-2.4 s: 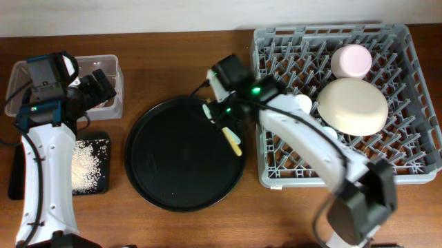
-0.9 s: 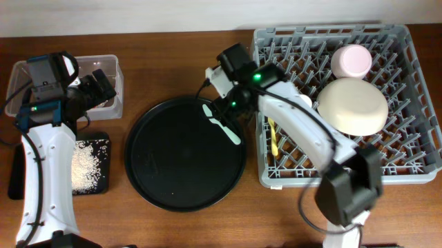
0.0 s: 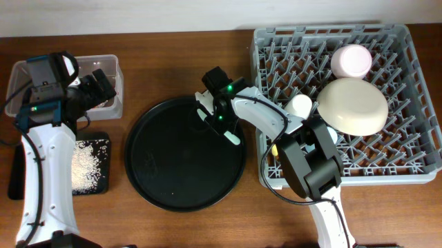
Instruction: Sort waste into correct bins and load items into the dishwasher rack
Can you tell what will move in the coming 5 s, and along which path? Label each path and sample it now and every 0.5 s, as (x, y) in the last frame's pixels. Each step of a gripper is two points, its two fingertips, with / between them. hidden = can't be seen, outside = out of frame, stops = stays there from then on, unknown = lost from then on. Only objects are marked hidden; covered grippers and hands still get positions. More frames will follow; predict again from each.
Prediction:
mint green plastic knife: (220, 127) (215, 131) (208, 141) (207, 143) (220, 123) (233, 103) (253, 97) (273, 95) (271, 101) (268, 106) (266, 112)
robot's right gripper: (214, 130)/(220, 125) (219, 129)/(219, 129) (217, 129)/(226, 122) (205, 152)/(213, 143) (214, 150)/(216, 149) (223, 110)/(225, 109) (274, 97)/(276, 97) (274, 98)/(275, 98) (263, 98)/(283, 98) (286, 97)/(327, 95) (284, 95)/(325, 94)

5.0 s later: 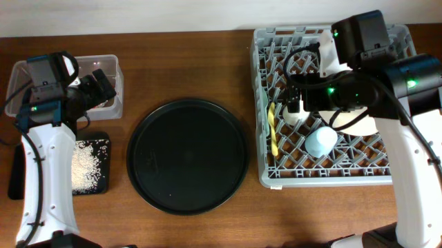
robot's left gripper: (73, 99)/(106, 82) (73, 99)/(106, 82) (73, 99)/(106, 82) (73, 99)/(106, 82) (73, 99)/(106, 82) (73, 99)/(106, 82) (71, 99)/(105, 81) (42, 150)/(95, 139) (96, 148)/(134, 142) (113, 159)/(148, 155) (117, 156)/(155, 159)
robot's right gripper: (284, 96)/(325, 94) (382, 155)/(438, 140) (349, 162)/(393, 160) (328, 140)/(365, 140) (313, 149)/(350, 147) stops

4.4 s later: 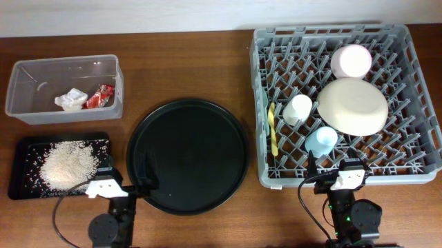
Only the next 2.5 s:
robot's left gripper: (110, 156)/(145, 152) (117, 157)/(155, 159) stops

